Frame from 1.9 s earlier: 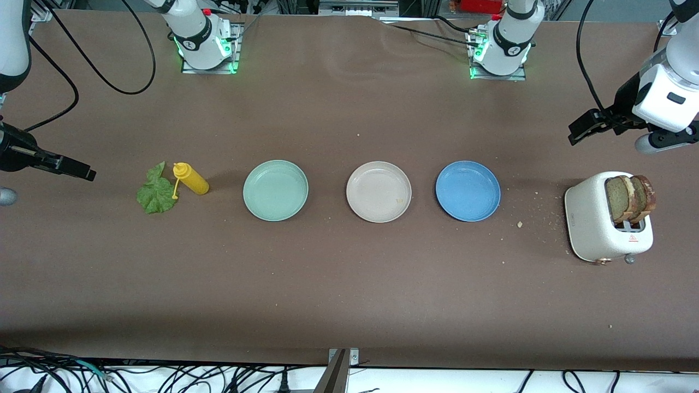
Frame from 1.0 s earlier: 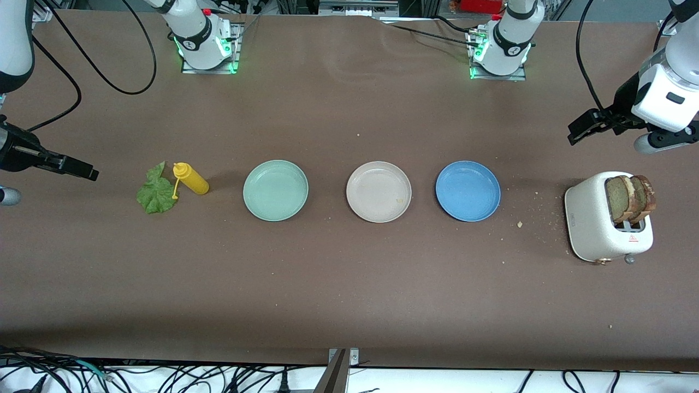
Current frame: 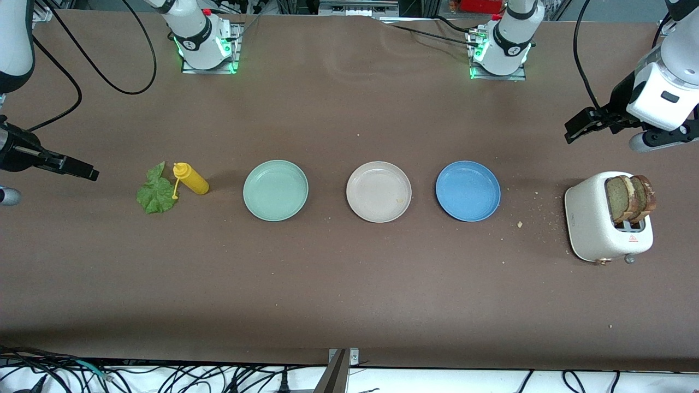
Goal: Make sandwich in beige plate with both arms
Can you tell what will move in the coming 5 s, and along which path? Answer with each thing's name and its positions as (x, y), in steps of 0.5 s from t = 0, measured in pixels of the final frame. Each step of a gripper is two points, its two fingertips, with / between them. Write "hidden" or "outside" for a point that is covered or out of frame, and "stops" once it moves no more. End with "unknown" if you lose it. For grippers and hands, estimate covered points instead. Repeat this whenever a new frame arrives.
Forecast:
robot's left gripper: (568, 139)/(609, 130) (565, 138)/(606, 129) (565, 138)/(607, 129) (564, 138)/(606, 129) (567, 136)/(608, 127) (567, 136)/(607, 127) (566, 136)/(607, 127) (566, 136)/(607, 127) (566, 136)/(607, 127) (567, 136)/(608, 128) (621, 146)/(661, 142)

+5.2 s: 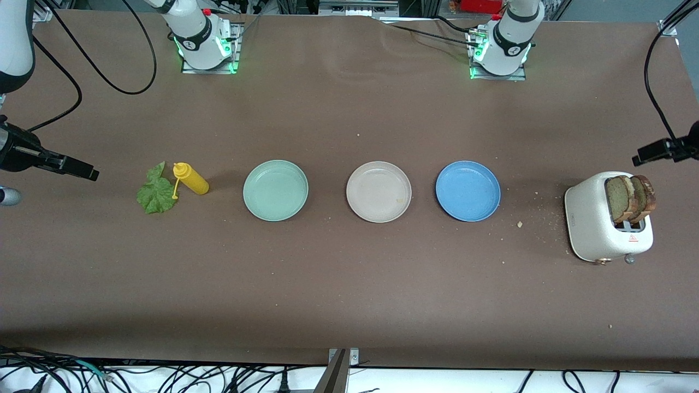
light brown bread slice: (619, 201) (619, 201) (619, 201) (619, 201) (619, 201) (629, 189) (584, 180) (515, 179) (413, 190) (376, 192) (375, 192)
robot's left gripper: (634, 160)/(672, 156) (621, 190)/(652, 188) (614, 195)/(642, 194) (611, 196)/(631, 195) (616, 195)/(621, 195) (640, 181)/(643, 181) (623, 162)/(626, 163) (528, 168)/(530, 169) (407, 190)/(409, 191) (387, 186)/(389, 187) (379, 183)/(386, 188)

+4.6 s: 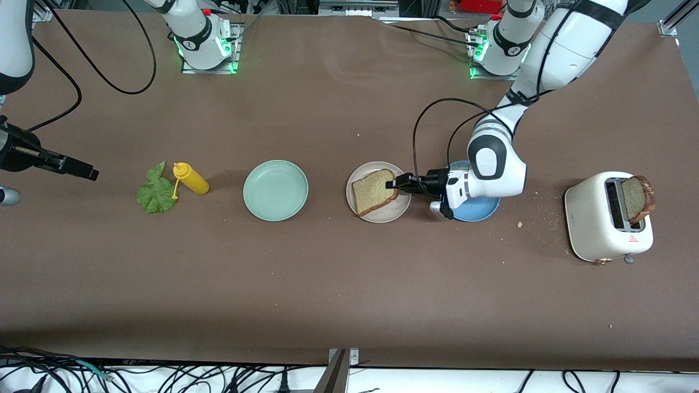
yellow mustard bottle: (191, 178) (191, 178) (191, 178) (191, 178) (191, 178) (191, 178) (191, 178) (191, 178) (192, 182) (193, 188) (194, 194)
robot's left gripper: (386, 185)/(387, 186) (380, 182)/(389, 189) (398, 184)/(417, 195) (437, 191)/(462, 202) (488, 198)/(522, 206) (550, 171)/(592, 178) (563, 153)/(609, 160) (565, 120)/(611, 126) (563, 119)/(608, 125) stops
robot's right gripper: (57, 166)/(94, 176) (64, 169)/(102, 173) (92, 184)/(125, 169) (108, 171)/(131, 144) (120, 168)/(134, 138) (137, 169)/(146, 139) (154, 176)/(162, 147) (175, 184)/(183, 156) (186, 188)/(193, 161) (193, 193)/(200, 167) (204, 197)/(206, 190)

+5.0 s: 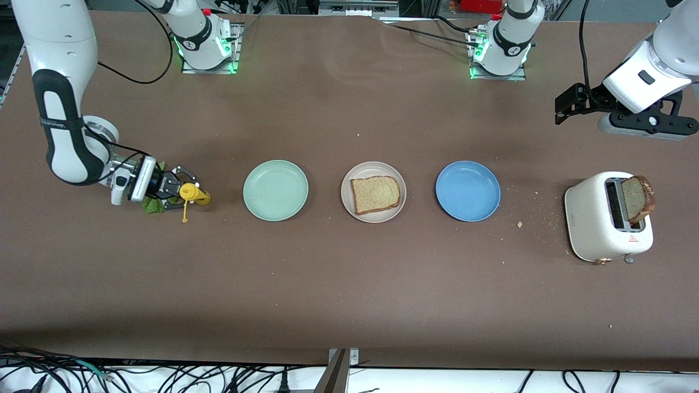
yellow mustard bottle: (194, 194) (227, 197) (259, 200) (285, 195) (305, 185) (297, 188) (275, 198) (252, 204) (224, 196) (195, 188) (186, 180)
robot's left gripper: (558, 120)/(603, 126) (548, 119)/(592, 126) (546, 121)/(590, 128) (549, 122)/(593, 128) (553, 123)/(596, 129) (556, 124)/(600, 129) (553, 126)/(597, 132) (555, 138)/(597, 142) (580, 164)/(619, 167) (578, 167)/(618, 171) (571, 162)/(611, 167)
robot's right gripper: (204, 198)/(206, 191) (222, 217)/(224, 214) (254, 215)/(255, 212) (294, 196)/(296, 193) (305, 189)/(306, 186) (313, 182)/(314, 179) (305, 196)/(306, 194) (250, 213)/(253, 210) (211, 215)/(212, 211) (202, 201)/(203, 197) (191, 171)/(192, 167)

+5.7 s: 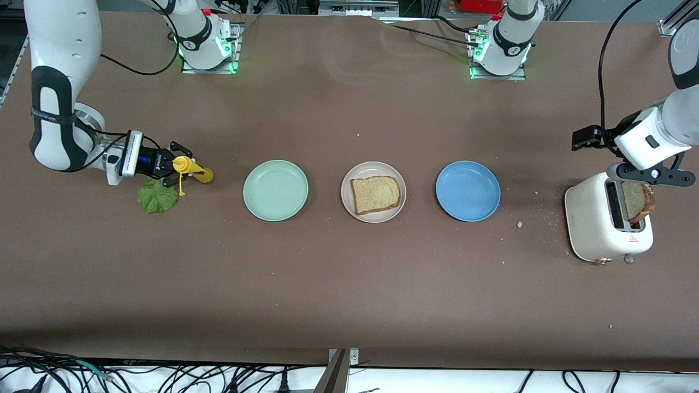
robot's right gripper: (204, 171)/(204, 167) (202, 175)/(203, 172) (203, 177)/(204, 174) (197, 187)/(202, 163) (174, 183)/(179, 155) (130, 181)/(134, 153) (113, 182)/(118, 155) (98, 179)/(103, 152) (94, 180)/(102, 155) (85, 177)/(103, 158) (66, 169)/(97, 160)

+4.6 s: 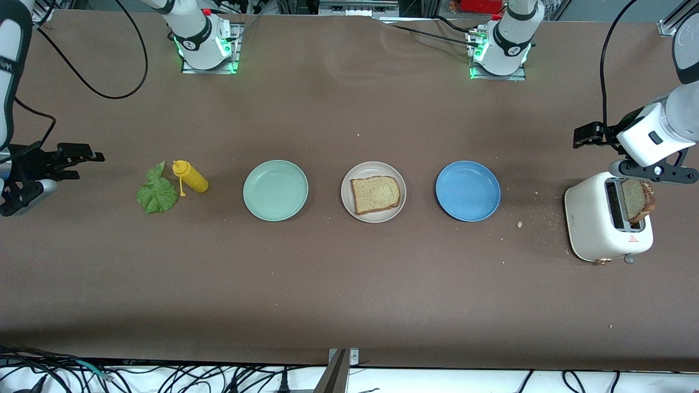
robot's right gripper: (80, 174)/(102, 158) (63, 170)/(97, 163) (67, 169)/(104, 169) (85, 168)/(122, 172) (90, 173)/(124, 179) stops

